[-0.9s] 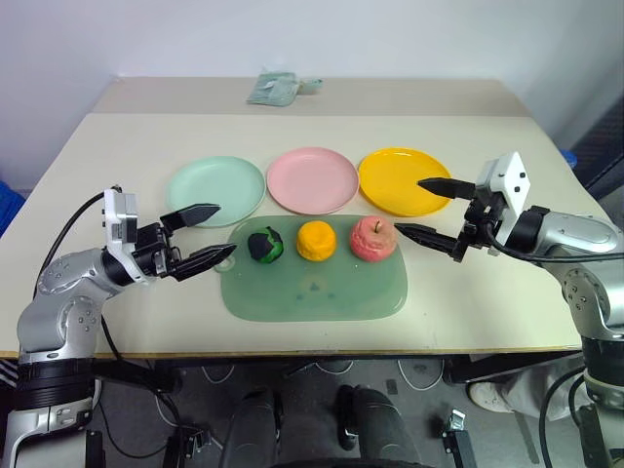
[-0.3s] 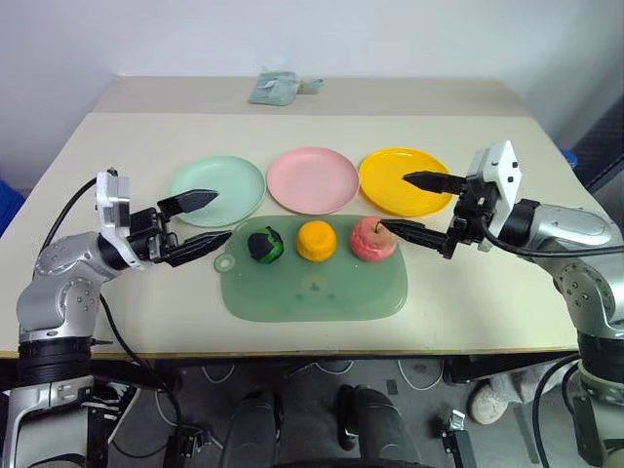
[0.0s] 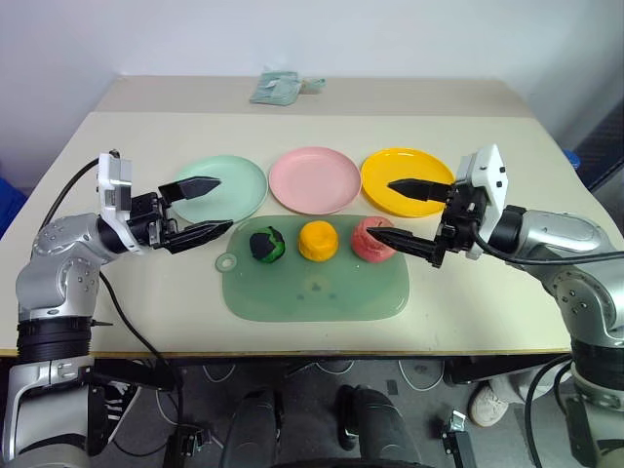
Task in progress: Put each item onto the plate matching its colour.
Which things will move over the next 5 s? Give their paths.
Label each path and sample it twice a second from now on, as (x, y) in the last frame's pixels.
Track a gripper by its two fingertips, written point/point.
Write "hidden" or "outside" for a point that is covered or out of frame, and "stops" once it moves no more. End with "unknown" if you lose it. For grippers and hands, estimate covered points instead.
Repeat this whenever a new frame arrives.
green and black toy fruit: (266, 245) (266, 245) (266, 245) (266, 245) (266, 245) (267, 244) (261, 213) (229, 177) (211, 178) (212, 187) (211, 190)
left gripper: (221, 181)/(234, 221) (251, 196)/(263, 232) (272, 208)/(283, 243) (274, 213)/(285, 249) (276, 218)/(287, 254) (276, 227)/(286, 256) (268, 200)/(280, 222) (231, 165)/(253, 179) (211, 165)/(234, 176) (215, 146)/(244, 164) (224, 155)/(247, 183)
right gripper: (387, 184)/(366, 228) (372, 195)/(352, 242) (367, 200)/(346, 247) (369, 192)/(346, 240) (371, 184)/(346, 233) (371, 181)/(346, 230) (374, 171)/(347, 220) (363, 159)/(331, 200) (344, 166)/(312, 205) (340, 171)/(309, 211) (334, 186)/(307, 222)

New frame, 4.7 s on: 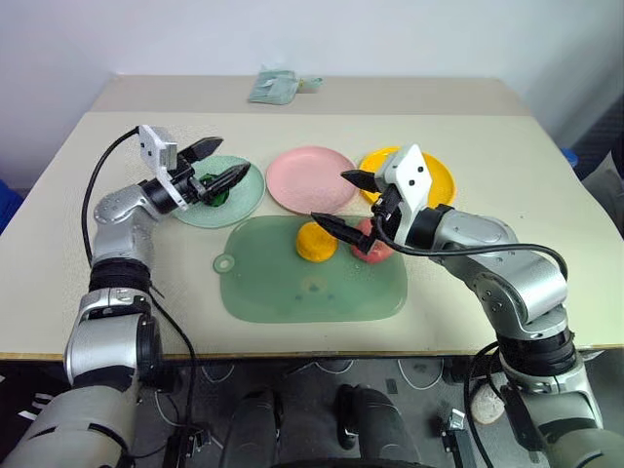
green and black toy fruit: (213, 189) (210, 190) (207, 191) (205, 191) (200, 192) (195, 193) (197, 193) (201, 192) stops
yellow toy fruit: (317, 241) (314, 241) (312, 241) (310, 241) (351, 207) (392, 173) (393, 171) (385, 176) stops
pink apple: (373, 239) (371, 239) (369, 238) (368, 238) (364, 237) (360, 237) (361, 237) (364, 237) (366, 237) (360, 231) (331, 205)
left gripper: (223, 138)/(251, 164) (224, 166)/(245, 196) (225, 193)/(239, 229) (226, 214)/(235, 254) (239, 198)/(253, 234) (251, 182)/(270, 213) (250, 187)/(266, 220) (246, 199)/(255, 237) (247, 202)/(255, 241) (241, 199)/(253, 236) (235, 195)/(253, 227)
right gripper: (340, 174)/(311, 214) (330, 194)/(305, 228) (319, 214)/(299, 242) (311, 230)/(295, 254) (352, 195)/(336, 216) (393, 159)/(376, 177) (393, 156)/(372, 180) (384, 169)/(359, 201) (380, 207)/(359, 238) (366, 211)/(348, 237) (339, 178)/(317, 202)

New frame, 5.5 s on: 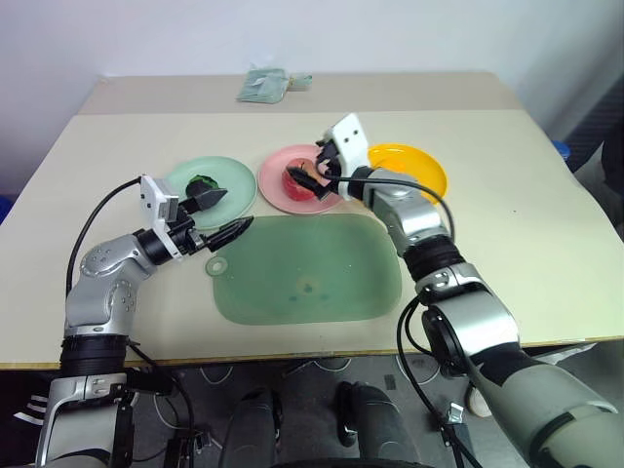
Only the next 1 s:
left gripper: (228, 190)/(253, 217) (237, 198)/(254, 231) (244, 204)/(254, 240)
right gripper: (312, 144)/(287, 168) (381, 166)/(354, 201) (442, 204)/(417, 247)

